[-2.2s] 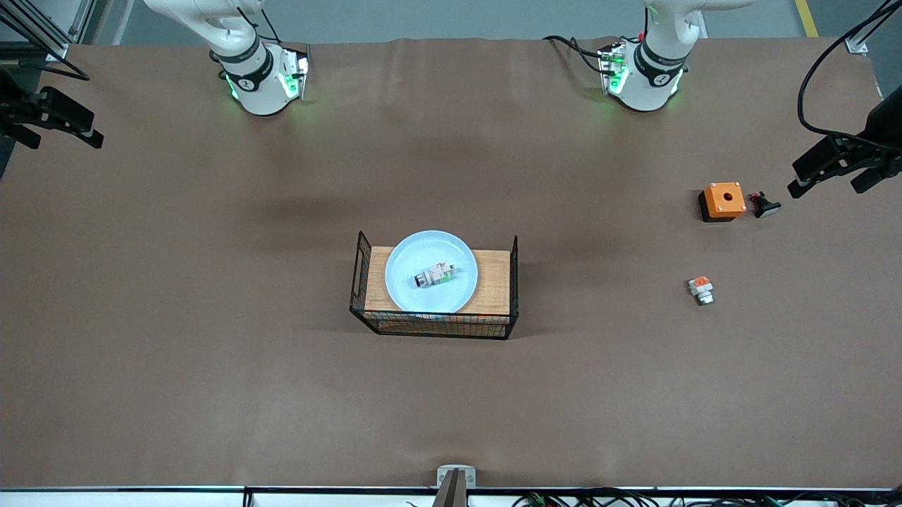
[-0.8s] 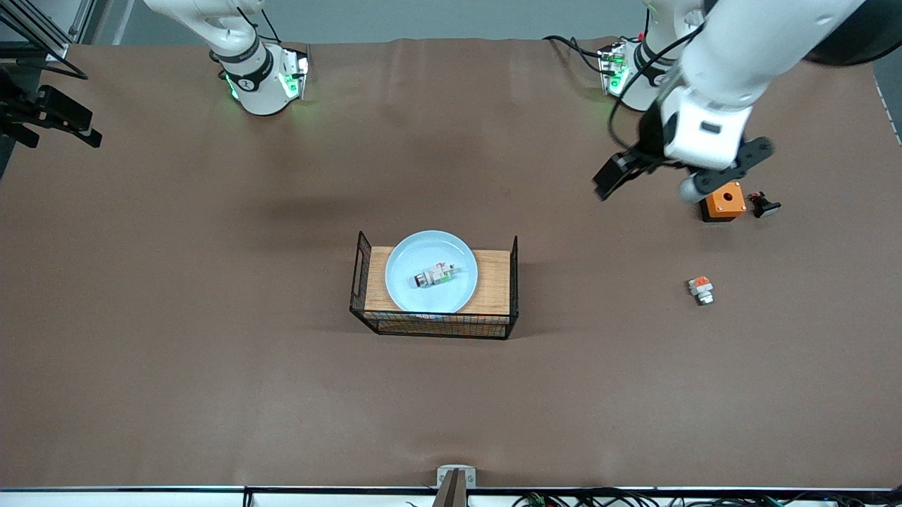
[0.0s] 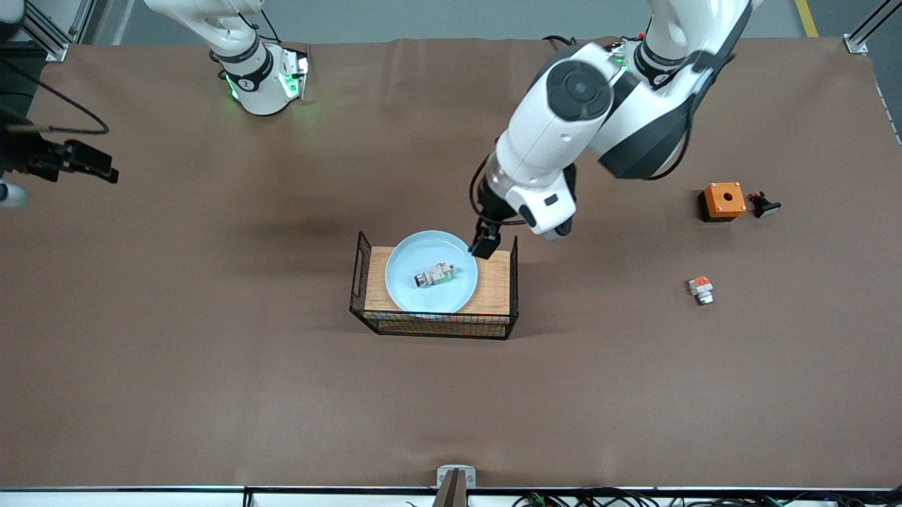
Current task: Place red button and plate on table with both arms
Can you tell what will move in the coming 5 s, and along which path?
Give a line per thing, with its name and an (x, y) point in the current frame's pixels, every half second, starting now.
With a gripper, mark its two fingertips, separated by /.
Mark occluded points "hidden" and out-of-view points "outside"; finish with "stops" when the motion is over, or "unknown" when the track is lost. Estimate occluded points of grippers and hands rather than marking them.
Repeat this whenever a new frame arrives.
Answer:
white and green push button: (434, 275) (434, 275) (434, 275) (434, 275) (434, 275) (434, 275) (431, 275) (445, 268) (505, 242) (596, 209) (673, 186)
robot's left gripper: (473, 250)/(481, 206) (456, 279)/(448, 237) (453, 285)/(442, 244) (447, 291)/(436, 250) (442, 286)/(433, 253) (442, 283)/(435, 261) (438, 281)/(434, 267) (442, 282)/(439, 266) (512, 257)/(510, 239) (614, 220)/(621, 203) (692, 196)/(705, 183)
robot's right gripper: (60, 177)/(115, 178) (82, 206)/(134, 208) (89, 203)/(140, 212) (151, 194)/(194, 221) (247, 183)/(271, 225) (332, 193)/(345, 236) (357, 200)/(367, 243) (369, 203)/(378, 245) (400, 209)/(406, 250) (422, 213)/(427, 252) (430, 215)/(435, 252)

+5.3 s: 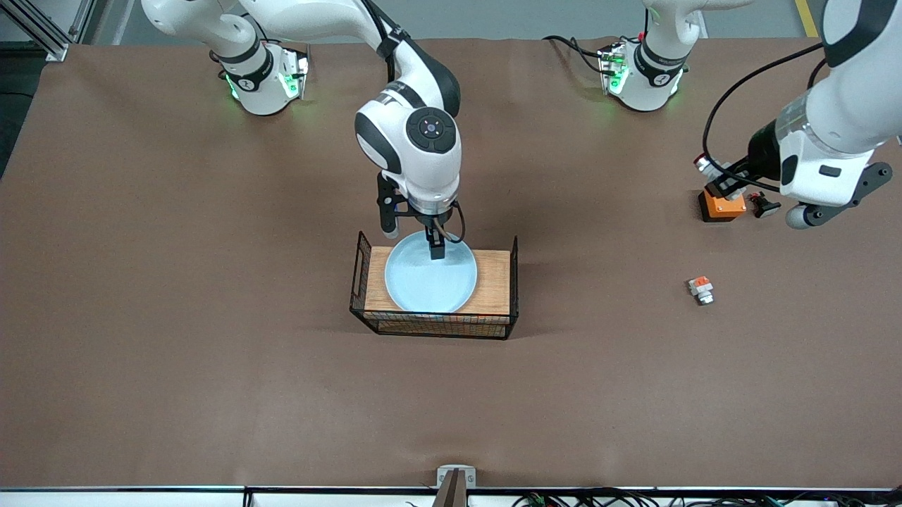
light blue plate: (431, 272) (432, 272) (441, 268) (418, 263) (346, 260) (274, 256) (202, 270) (160, 288) (180, 294) (195, 297) (200, 297)
white and green push button: (713, 173) (724, 190) (705, 217) (672, 246) (657, 264) (643, 281) (637, 289) stops
robot's left gripper: (711, 191)/(727, 181) (738, 197)/(755, 193) (685, 222)/(701, 222) (658, 262)/(672, 262) (635, 277)/(648, 276) (629, 288)/(642, 288) (628, 294)/(643, 294) (626, 302)/(663, 301) (669, 295)/(713, 293) (728, 271)/(775, 269) (748, 246)/(799, 243)
robot's right gripper: (430, 216)/(435, 253) (431, 225)/(435, 248) (440, 234)/(441, 236) (440, 205)/(440, 207) (384, 172)/(385, 174) (245, 212)/(246, 213) (145, 262)/(146, 262) (110, 287)/(111, 287) (143, 300)/(144, 300) (161, 302)/(162, 301) (154, 310)/(169, 306)

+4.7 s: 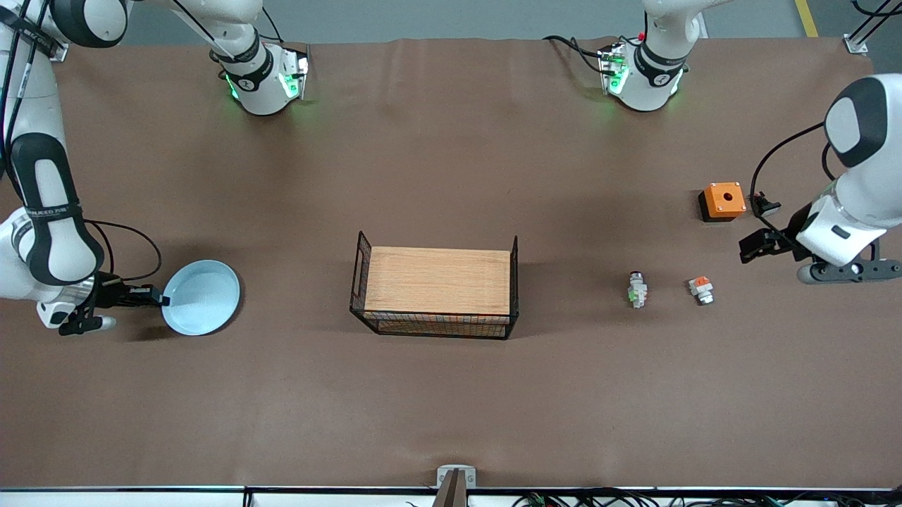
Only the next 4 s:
robot's left gripper: (745, 259)/(794, 257) (748, 239)/(799, 237) (759, 234)/(811, 231) (790, 204)/(848, 199) (807, 198)/(869, 193) (810, 220)/(873, 215) stops
robot's right gripper: (164, 302)/(167, 301) (139, 314)/(164, 306) (115, 285)/(153, 282) (85, 231)/(133, 234) (47, 210)/(100, 214) (37, 199)/(92, 203) (20, 164)/(78, 168) (38, 161)/(97, 162) (32, 159)/(92, 161)

